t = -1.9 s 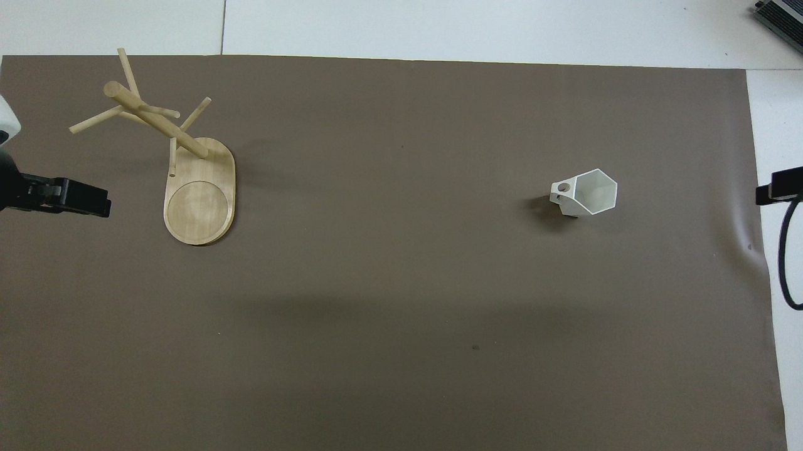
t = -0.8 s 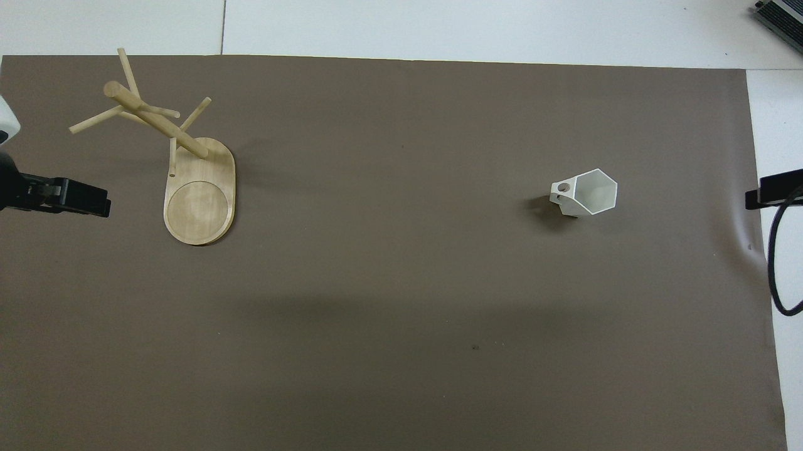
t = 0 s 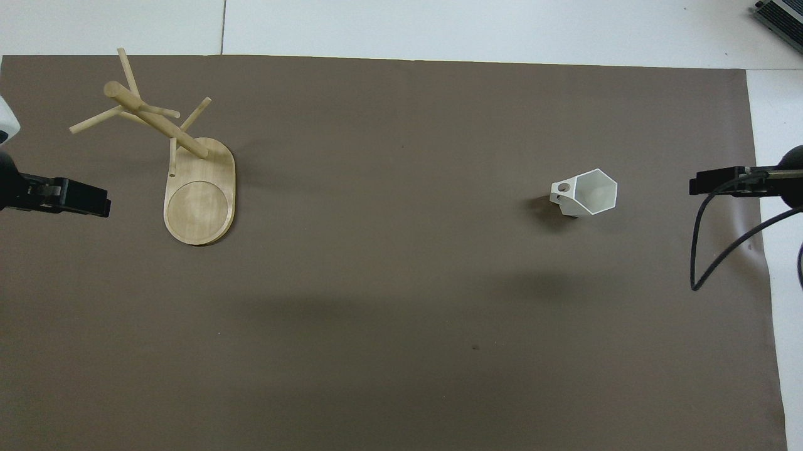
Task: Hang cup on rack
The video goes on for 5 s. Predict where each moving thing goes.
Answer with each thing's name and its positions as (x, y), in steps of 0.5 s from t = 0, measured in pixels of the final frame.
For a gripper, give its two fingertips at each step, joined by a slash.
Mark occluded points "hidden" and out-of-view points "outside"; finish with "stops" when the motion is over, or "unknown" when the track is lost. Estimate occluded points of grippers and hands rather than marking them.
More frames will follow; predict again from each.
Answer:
white faceted cup: (585, 193) (585, 193) (585, 193) (585, 193) (585, 193) (587, 195) (590, 195) (592, 189) (577, 173) (563, 174) (506, 182)
robot's left gripper: (100, 206)/(26, 201) (100, 206)/(26, 201) (100, 206)/(26, 201) (100, 206)/(26, 201) (101, 206)/(26, 201) (101, 207)/(26, 201) (101, 205)/(26, 200) (99, 204)/(25, 199) (94, 204)/(20, 199) (95, 207)/(20, 202) (131, 219)/(70, 195)
robot's right gripper: (751, 189)/(690, 187) (696, 199)/(644, 197) (660, 197)/(614, 195) (642, 196)/(599, 193) (631, 196)/(600, 194) (614, 194)/(612, 194) (614, 195)/(612, 195) (621, 184)/(619, 184) (607, 170)/(605, 170) (541, 175)/(539, 175) (474, 191)/(472, 191)

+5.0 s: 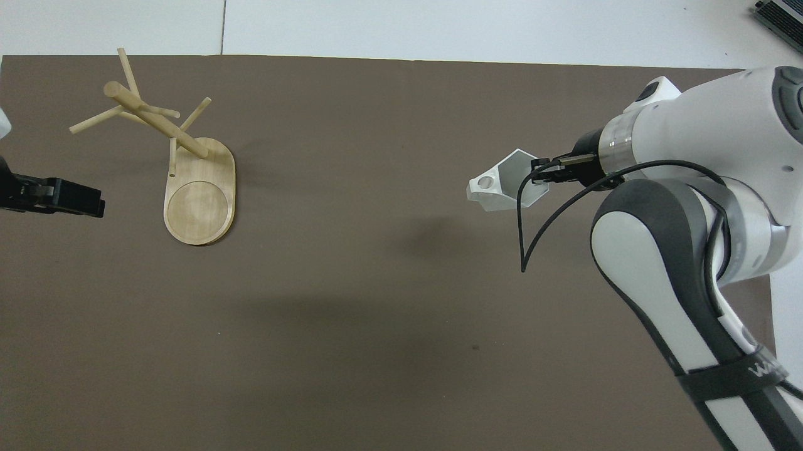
white faceted cup: (508, 182) (368, 213) (317, 220) (287, 224) (272, 224) (271, 225) (271, 224) (267, 220) (250, 202) (238, 191) (229, 173)
robot's left gripper: (130, 219)/(69, 195) (183, 230)/(144, 179) (221, 254)/(205, 186) (246, 270)/(236, 200) (256, 276)/(244, 207) (257, 265)/(248, 212) (257, 265)/(248, 212) (259, 262)/(247, 210) (249, 240)/(225, 197) (235, 228)/(198, 199) (230, 203)/(191, 182)
robot's right gripper: (475, 191)/(473, 191) (409, 210)/(408, 210) (356, 222)/(354, 221) (321, 228)/(319, 227) (313, 230)/(311, 229) (313, 230)/(311, 229) (313, 230)/(311, 229) (322, 230)/(302, 221) (350, 227)/(303, 203) (436, 188)/(390, 170) (547, 178)/(498, 172)

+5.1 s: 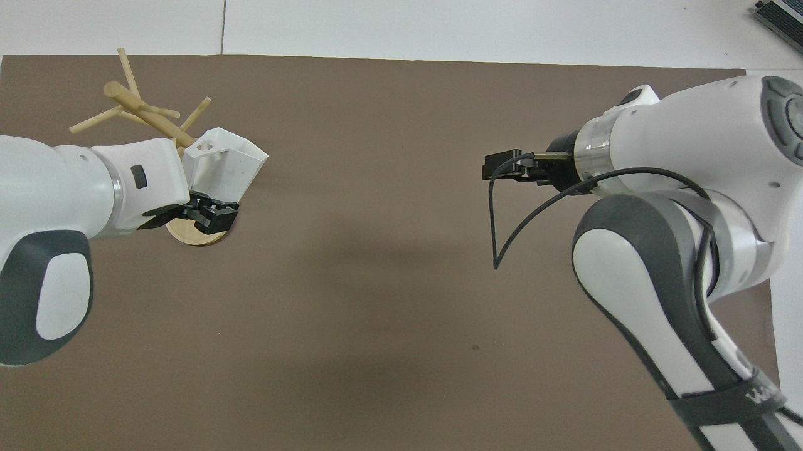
white faceted cup: (226, 167) (221, 133) (218, 130) (212, 129) (195, 124) (193, 124) (187, 124) (182, 124) stops
robot's left gripper: (227, 196)/(187, 177) (228, 169)/(186, 150) (229, 166)/(188, 151) (224, 161)/(183, 150) (211, 154)/(170, 146) (209, 150)/(170, 147) (201, 146)/(163, 148) (209, 146)/(175, 153) (212, 143)/(167, 155) (200, 150)/(149, 156) (167, 206)/(102, 203)
robot's right gripper: (588, 177)/(538, 168) (700, 168)/(642, 164) (743, 193)/(682, 187) (788, 202)/(722, 193) outside/(740, 193) stops

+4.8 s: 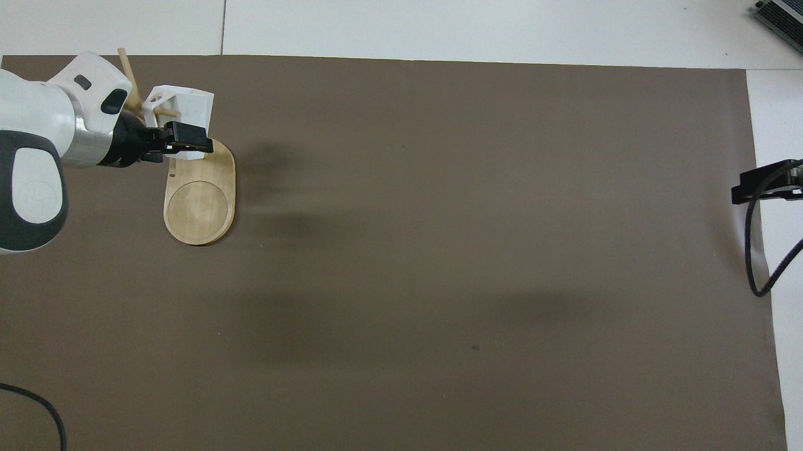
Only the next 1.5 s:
robot's left gripper: (184, 178)/(125, 178) (146, 228)/(74, 222) (129, 233)/(54, 228) (122, 232)/(47, 228)

